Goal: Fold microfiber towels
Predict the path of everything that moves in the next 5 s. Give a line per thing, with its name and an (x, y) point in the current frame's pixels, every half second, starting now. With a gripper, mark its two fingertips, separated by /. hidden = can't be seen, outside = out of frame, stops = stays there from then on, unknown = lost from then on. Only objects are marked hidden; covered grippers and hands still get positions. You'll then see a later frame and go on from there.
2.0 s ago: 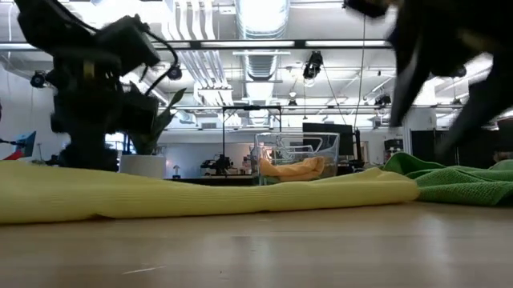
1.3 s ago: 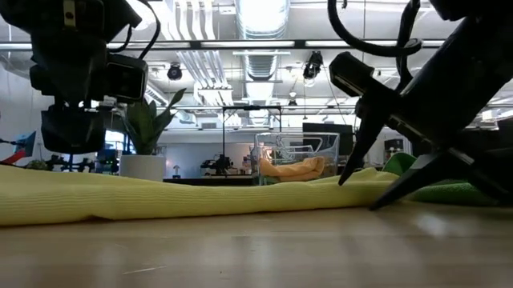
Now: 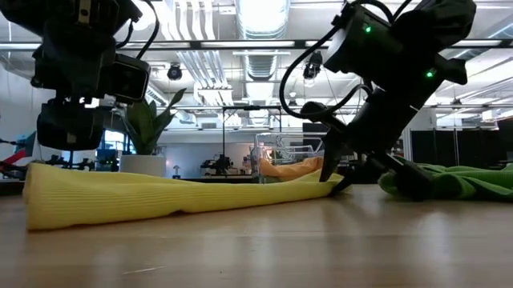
yellow microfiber towel: (164, 196) (167, 196) (159, 197) (160, 196) (160, 188) (152, 176) (142, 172) (132, 171) (120, 177) (100, 178) (96, 189)
robot's left gripper: (83, 136)/(89, 98) (138, 102)/(142, 58) (258, 158)/(265, 134) (248, 199)/(250, 195) (231, 94)/(231, 94) (174, 70)/(174, 69) (149, 77)/(149, 76) (147, 83)/(147, 82) (155, 87)/(155, 86) (157, 78)/(157, 77) (153, 63)/(153, 62)
robot's right gripper: (326, 200)/(335, 207) (328, 200)/(328, 200) (328, 198)/(328, 199) (329, 190)/(329, 190) (304, 137)/(304, 137) (245, 71)/(245, 71) (159, 100)/(159, 101) (147, 95)/(147, 95) (120, 124)/(120, 124) (90, 130)/(107, 138) (122, 48)/(155, 69)

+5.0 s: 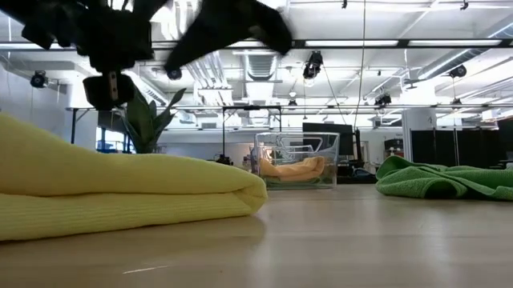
yellow microfiber towel: (96, 189) (96, 190) (96, 195) (96, 196) (96, 197) (95, 195) (93, 192) (98, 185) (114, 173) (129, 161) (224, 99)
robot's left gripper: (153, 63)/(153, 62) (69, 72)/(69, 70) (37, 160)/(37, 158) (76, 96)/(75, 94) (34, 149)/(33, 147) (25, 205)/(25, 204) (26, 208)/(25, 207) (24, 210)/(23, 209) (22, 211)/(21, 210) (38, 176)/(38, 174) (86, 69)/(86, 67)
robot's right gripper: (122, 48)/(155, 69) (168, 109)/(196, 127) (247, 7)/(259, 20) (248, 28)/(266, 47) (237, 119)/(283, 164) (196, 153)/(247, 207) (134, 139)/(185, 206) (142, 131)/(187, 194) (159, 120)/(183, 157) (189, 117)/(190, 119) (258, 51)/(258, 52)

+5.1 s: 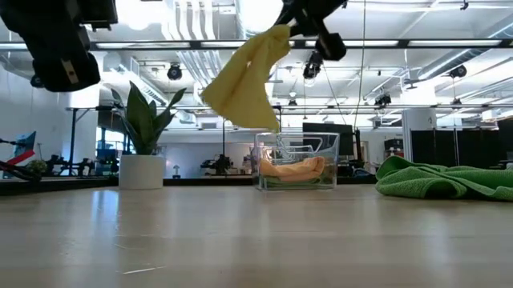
yellow microfiber towel: (247, 84) (264, 98) (239, 108) (278, 130) (282, 142) (290, 152) (302, 164) (304, 167) (304, 168) stops
robot's left gripper: (84, 62)/(84, 60) (90, 77)/(90, 76) (132, 98)/(132, 97) (150, 107)/(150, 106) (159, 109)/(160, 108) (156, 108)/(156, 107) (155, 108)/(155, 107) (153, 107)/(153, 106) (156, 103)/(156, 102) (156, 104)/(156, 103) (162, 122)/(162, 121)
robot's right gripper: (265, 43)/(266, 44) (279, 63)/(279, 63) (264, 73)/(264, 74) (310, 118)/(310, 119) (313, 136)/(313, 136) (316, 145)/(317, 145) (320, 152)/(322, 153) (313, 132)/(326, 137) (315, 138)/(320, 140) (334, 160)/(334, 160) (307, 146)/(307, 146)

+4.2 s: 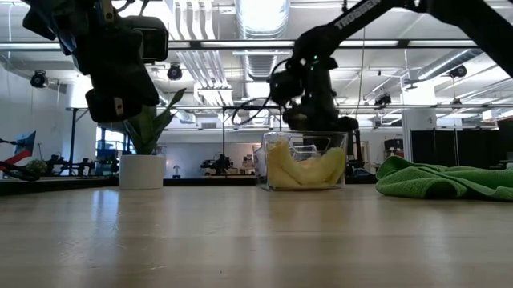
green microfiber towel: (447, 181) (447, 181) (447, 181) (447, 181) (447, 181) (447, 181) (447, 181) (447, 181) (447, 181) (446, 181) (433, 160)
robot's left gripper: (156, 104)/(156, 103) (158, 106)/(158, 105) (165, 121)/(165, 120) (166, 118)/(166, 117) (166, 118)/(166, 117) (197, 78)/(197, 77) (220, 61)/(220, 60) (224, 60)/(224, 59) (228, 61)/(228, 60) (228, 64)/(229, 63) (227, 67)/(227, 67)
robot's right gripper: (326, 159)/(326, 159) (324, 140)/(324, 140) (290, 150)/(290, 150) (271, 174)/(271, 174) (290, 104)/(290, 104) (384, 49)/(384, 49) (461, 119)/(461, 119) (417, 119)/(415, 128) (415, 146)/(418, 140) (435, 182)/(444, 172) (426, 143)/(426, 143)

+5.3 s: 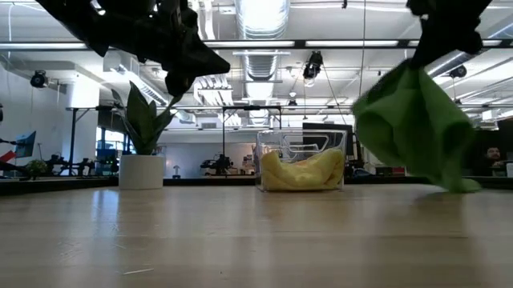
green microfiber towel: (415, 128) (396, 89) (375, 56) (352, 46) (329, 36) (332, 31) (342, 27) stops
robot's left gripper: (229, 70)/(229, 69) (256, 42)/(256, 40) (300, 18)/(307, 8) outside (297, 1)/(318, 3) (275, 1)/(296, 6) outside outside (284, 2)/(306, 1) outside (294, 4)/(305, 4)
robot's right gripper: (411, 75)/(411, 75) (396, 26)/(396, 26) outside outside outside outside stops

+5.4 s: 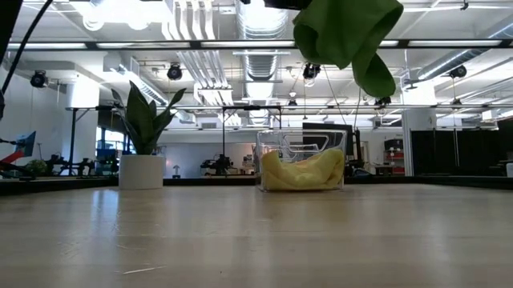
green microfiber towel: (350, 27) (345, 27) (340, 27) (303, 32) (245, 41) (251, 48) (270, 47) (253, 44) (268, 44) (277, 44) (295, 47)
robot's left gripper: (302, 5)/(313, 5) (287, 16)/(297, 18) (291, 30)/(292, 30) outside outside outside outside outside outside outside outside

